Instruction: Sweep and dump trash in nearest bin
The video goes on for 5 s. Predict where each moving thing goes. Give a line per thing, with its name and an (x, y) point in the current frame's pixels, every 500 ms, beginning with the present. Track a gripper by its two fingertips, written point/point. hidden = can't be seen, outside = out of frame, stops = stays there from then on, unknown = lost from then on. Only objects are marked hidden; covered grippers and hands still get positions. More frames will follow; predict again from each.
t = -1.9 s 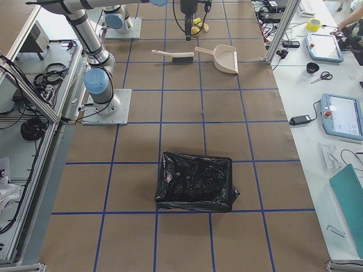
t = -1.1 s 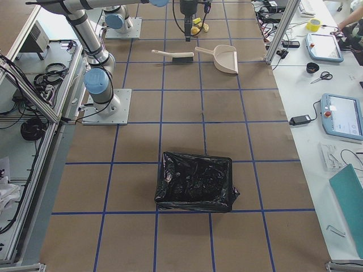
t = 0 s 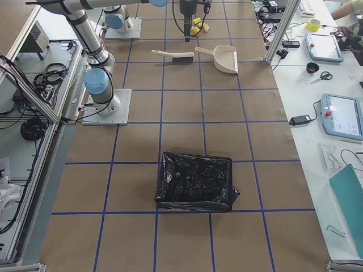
beige dustpan: (222, 58) (222, 58) (222, 58) (222, 58) (222, 58) (222, 58) (222, 58) (222, 58) (222, 59) (222, 59) (223, 47)
robot's left gripper: outside outside outside (200, 0)/(201, 7) (208, 14)/(208, 21) (212, 30)/(212, 38) (208, 43)/(208, 51) (205, 50)/(205, 57) (201, 52)/(201, 58) (201, 54)/(200, 57) (203, 40)/(202, 43)
robot's right gripper: (188, 31)/(187, 42) (189, 31)/(187, 42) (189, 30)/(188, 41) (190, 31)/(188, 42) (188, 31)/(186, 43) (177, 36)/(176, 46) (166, 43)/(166, 52) (163, 49)/(162, 58) (161, 52)/(160, 59) (160, 55)/(160, 59) (161, 55)/(161, 57)

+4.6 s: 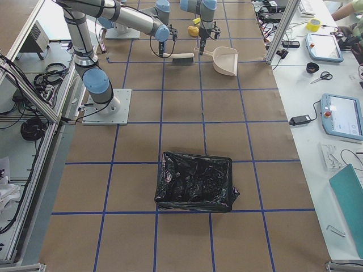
beige hand brush with dark bristles: (176, 57) (178, 56) (179, 55) (182, 53) (184, 48) (187, 40) (189, 37) (190, 35) (192, 32) (194, 28) (196, 24)
beige dustpan: (222, 60) (224, 45) (224, 31) (220, 15) (213, 7) (206, 3) (203, 4) (202, 6) (202, 8) stops
orange-brown bread roll: (194, 31) (194, 31) (194, 31) (194, 31) (194, 31) (194, 31) (194, 31) (194, 30) (194, 28) (195, 24) (195, 20)
robot's left gripper: (201, 53)/(200, 56) (203, 37)/(202, 39) (204, 20)/(202, 22) (203, 1)/(200, 3) outside outside outside outside outside outside outside
robot's right gripper: (160, 55)/(160, 58) (161, 54)/(161, 57) (165, 50)/(163, 52) (168, 46)/(166, 48) (171, 38)/(169, 40) (175, 30)/(173, 32) (175, 29)/(173, 30) (176, 28)/(174, 29) (178, 27)/(176, 28) (180, 23)/(179, 25) (181, 21)/(180, 24)

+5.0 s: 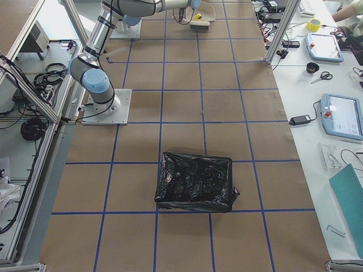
beige hand brush with dark bristles: (196, 24) (195, 19) (195, 13) (195, 8) (196, 16) (197, 18) (199, 18) (198, 20) (197, 23) (191, 34) (187, 43)
beige dustpan: (202, 11) (202, 11) (202, 11) (202, 11) (202, 11) (202, 11) (202, 11) (202, 9) (203, 7) (203, 1) hidden
orange-brown bread roll: (195, 20) hidden hidden hidden (195, 10) hidden hidden hidden (195, 8) hidden hidden
yellow sponge piece: (198, 16) hidden hidden hidden (204, 10) (204, 10) (205, 9) (205, 8) (205, 7) hidden hidden
pale yellow curved pastry: hidden hidden (201, 19) (201, 19) hidden hidden (205, 13) (206, 13) (207, 12) hidden hidden
robot's left gripper: outside (199, 0)/(195, 0) outside outside outside outside outside outside outside outside outside
robot's right gripper: (181, 21)/(180, 24) (180, 19)/(180, 21) (178, 14)/(178, 17) (179, 6)/(179, 9) (181, 11)/(180, 13) (183, 16)/(182, 19) (183, 16)/(183, 18) (183, 16)/(183, 18) (181, 20)/(181, 22) (175, 31)/(174, 34) (168, 43)/(168, 46)

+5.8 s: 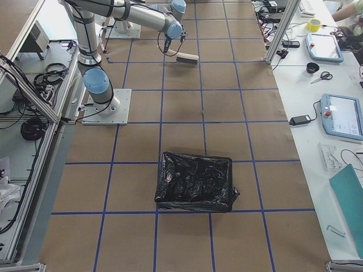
robot's right gripper: (166, 51)/(165, 53) (165, 52)/(164, 54) (165, 54)/(164, 56) (167, 53)/(165, 58) (176, 40)/(174, 47) (180, 17)/(178, 24) (179, 20)/(179, 27) (175, 35)/(175, 41) (185, 33)/(185, 42) (196, 27)/(196, 39) (196, 26)/(196, 37)

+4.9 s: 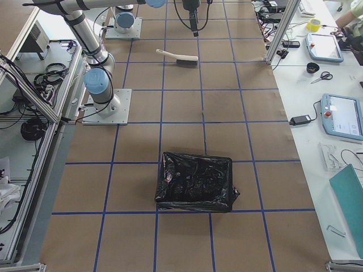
beige dustpan: hidden hidden (226, 23) (231, 40) (228, 46) (225, 51) (223, 56) (224, 57) stops
robot's left gripper: outside outside (202, 14)/(202, 17) (208, 33)/(208, 36) (208, 41)/(208, 43) (205, 45)/(205, 48) (202, 49)/(202, 52) (203, 49)/(203, 52) (204, 51)/(204, 54) (204, 49)/(205, 55) (205, 40)/(206, 48)

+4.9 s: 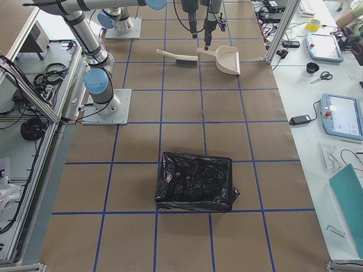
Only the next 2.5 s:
robot's left gripper: (205, 44)/(205, 52) (205, 26)/(206, 34) (201, 7)/(202, 15) outside outside outside

